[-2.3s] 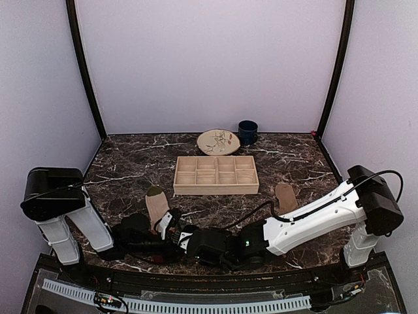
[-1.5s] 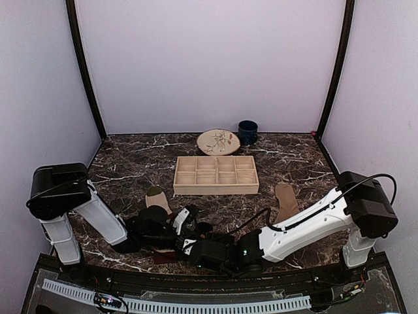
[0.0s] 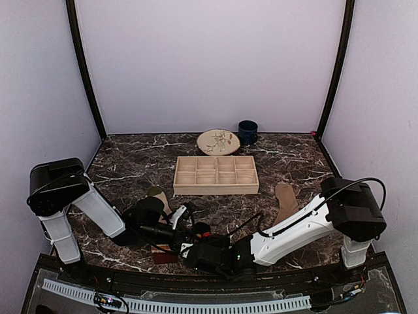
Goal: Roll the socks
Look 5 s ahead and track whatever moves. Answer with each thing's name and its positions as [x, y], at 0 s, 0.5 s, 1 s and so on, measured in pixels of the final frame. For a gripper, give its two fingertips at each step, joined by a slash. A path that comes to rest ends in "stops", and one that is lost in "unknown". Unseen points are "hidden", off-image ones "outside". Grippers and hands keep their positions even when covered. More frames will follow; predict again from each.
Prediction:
black, red and orange argyle sock: [204, 234] [203, 233] [201, 233] [201, 232] hidden hidden hidden [195, 238] stops
robot's left gripper: [201, 241]/[202, 243] [200, 241]/[201, 242] [200, 240]/[201, 242] [197, 237]/[200, 240] [190, 234]/[194, 237] [184, 233]/[188, 236] [179, 230]/[184, 234] [178, 229]/[182, 233] [175, 230]/[180, 234] stops
robot's right gripper: [203, 248]/[205, 238] [203, 245]/[205, 240] [203, 244]/[204, 240] [202, 243]/[203, 239] [199, 242]/[200, 239] [198, 241]/[198, 238] [196, 243]/[196, 240] [195, 244]/[196, 241] [193, 246]/[194, 243] [194, 247]/[194, 244] [197, 244]/[197, 242]

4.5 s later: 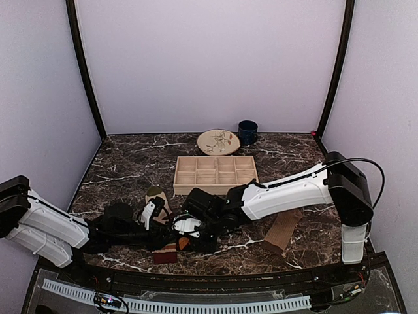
robot's left gripper: [174, 231]/[179, 235] [174, 232]/[178, 236] [174, 234]/[178, 238] [180, 239]/[183, 244] [185, 235]/[189, 241] [184, 237]/[189, 242] [188, 241]/[192, 246] [192, 243]/[193, 244] [193, 243]/[193, 243] [191, 240]/[192, 241] [193, 238]/[194, 239]
robot's right gripper: [194, 247]/[194, 244] [197, 244]/[197, 242] [199, 242]/[200, 240] [199, 241]/[200, 239] [199, 242]/[199, 240] [199, 243]/[199, 242] [199, 244]/[200, 242] [199, 244]/[200, 242] [200, 243]/[201, 242] [199, 241]/[201, 239] [202, 238]/[204, 234]

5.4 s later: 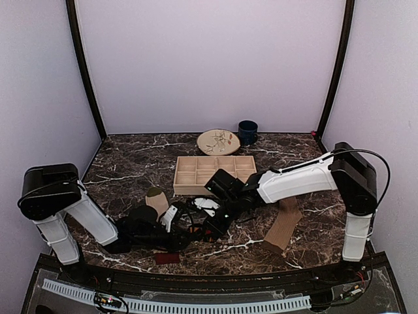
robot's left gripper: [195, 236]/[195, 237] [196, 235]/[196, 236] [196, 236]/[196, 236] [197, 236]/[198, 237] [198, 238]/[198, 238] [197, 239]/[198, 240] [196, 240]/[197, 240] [193, 236]/[197, 238] [183, 226]/[190, 230] [180, 222]/[187, 226] [175, 222]/[183, 226]
robot's right gripper: [203, 235]/[206, 230] [208, 230]/[212, 224] [215, 225]/[219, 218] [211, 242]/[216, 230] [211, 246]/[215, 231] [208, 245]/[211, 229] [208, 243]/[209, 235] [207, 240]/[207, 237] [202, 239]/[203, 237] stops

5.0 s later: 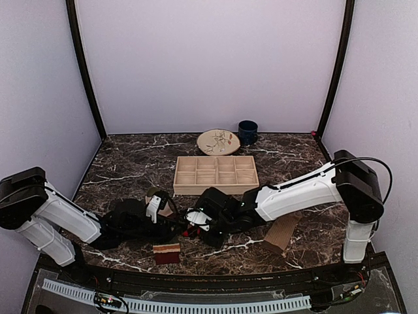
black, red and orange argyle sock: [197, 230] [196, 231] [196, 231] [198, 234] [199, 236] [200, 237] [202, 237] [204, 235] [208, 232] [212, 228] [216, 225]
robot's left gripper: [176, 222]/[184, 226] [174, 222]/[181, 226] [178, 228]/[185, 233] [183, 227]/[190, 232] [184, 228]/[191, 233] [192, 230]/[195, 232] [196, 231]/[197, 232] [199, 229]/[200, 230] [202, 226]/[203, 227] [207, 223]/[208, 224] [209, 221]/[210, 222]
robot's right gripper: [201, 238]/[202, 236] [201, 238]/[202, 236] [198, 238]/[199, 237] [198, 239]/[199, 238] [199, 240]/[200, 239] [201, 240]/[201, 240] [201, 240]/[203, 239] [205, 236]/[209, 234] [207, 232]/[213, 228] [212, 227]/[219, 223] [216, 223]/[225, 217]

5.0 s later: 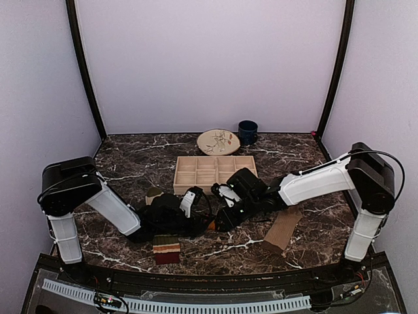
robot's left gripper: [209, 221]/[210, 222] [211, 220]/[212, 221] [212, 220]/[213, 220] [213, 220]/[214, 221] [213, 220]/[214, 221] [212, 221]/[213, 221] [210, 220]/[211, 220] [199, 217]/[207, 220] [191, 219]/[199, 222] [182, 222]/[191, 225] [185, 222]/[194, 226]
robot's right gripper: [216, 223]/[225, 217] [222, 217]/[231, 211] [224, 218]/[235, 209] [219, 233]/[230, 218] [214, 234]/[224, 216] [215, 232]/[224, 214] [216, 226]/[219, 222] [213, 226]/[214, 223] stops

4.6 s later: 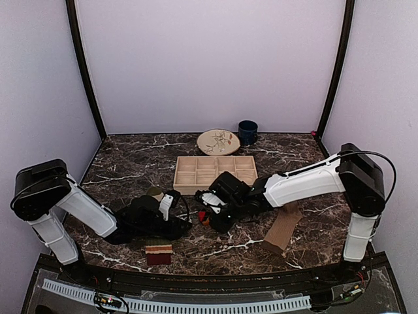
robot's left gripper: [183, 222]/[191, 225] [187, 222]/[195, 226] [193, 221]/[201, 225] [197, 221]/[205, 225] [198, 219]/[212, 226] [195, 220]/[209, 227] [180, 222]/[196, 228] [190, 224]/[207, 229] [199, 224]/[216, 229] [200, 225]/[213, 227] [201, 224]/[210, 226]

